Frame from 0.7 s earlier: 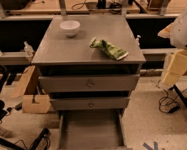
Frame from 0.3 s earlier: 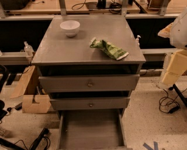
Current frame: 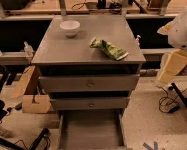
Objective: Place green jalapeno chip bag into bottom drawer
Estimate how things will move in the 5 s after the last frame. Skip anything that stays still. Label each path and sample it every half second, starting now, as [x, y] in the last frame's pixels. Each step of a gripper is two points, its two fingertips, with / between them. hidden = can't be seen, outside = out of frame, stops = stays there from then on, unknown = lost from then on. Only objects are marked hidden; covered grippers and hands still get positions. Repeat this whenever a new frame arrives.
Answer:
green jalapeno chip bag: [109, 49] [109, 49] [109, 49] [109, 49] [109, 49] [109, 49] [109, 49] [110, 50] [109, 50] [111, 49] [117, 45]
robot gripper: [159, 84]/[158, 32] [145, 70]/[149, 22] [138, 63]/[143, 18] [133, 58]/[138, 17] [124, 57]/[130, 20] [114, 57]/[119, 27] [103, 57]/[109, 33] [102, 51]/[105, 39] [102, 48]/[104, 42] [104, 46]/[106, 40] [110, 41]/[113, 34]

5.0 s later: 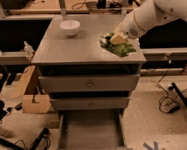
green jalapeno chip bag: [117, 45] [122, 61] [127, 77] [128, 92] [125, 106] [122, 119] [119, 120] [115, 120] [106, 122] [102, 126] [99, 130]
robot gripper: [110, 41]/[113, 34] [116, 57]/[119, 49] [123, 73]/[126, 65] [125, 87]/[128, 79] [122, 103]/[125, 95] [120, 117]/[122, 110] [117, 118]/[120, 112] [113, 118]/[116, 112] [104, 120]/[106, 115] [100, 125]/[102, 120] [97, 128]/[100, 123]

